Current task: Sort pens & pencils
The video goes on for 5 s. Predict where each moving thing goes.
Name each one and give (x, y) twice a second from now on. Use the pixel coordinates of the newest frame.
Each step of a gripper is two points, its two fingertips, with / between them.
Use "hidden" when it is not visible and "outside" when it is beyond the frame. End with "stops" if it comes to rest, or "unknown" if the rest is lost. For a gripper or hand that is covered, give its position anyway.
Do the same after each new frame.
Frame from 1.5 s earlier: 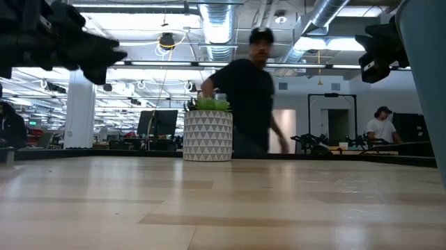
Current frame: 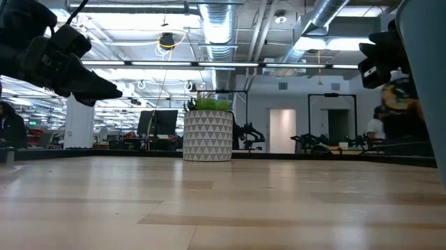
robot's right gripper: (370, 37)/(359, 47) (367, 35)/(356, 45) (356, 41)/(348, 49) (358, 60)/(351, 67) (351, 66)/(346, 72) (351, 66)/(346, 73) (351, 66)/(346, 73) (350, 77)/(345, 81) (350, 96)/(345, 100) (346, 85)/(341, 90) (350, 97)/(344, 100)

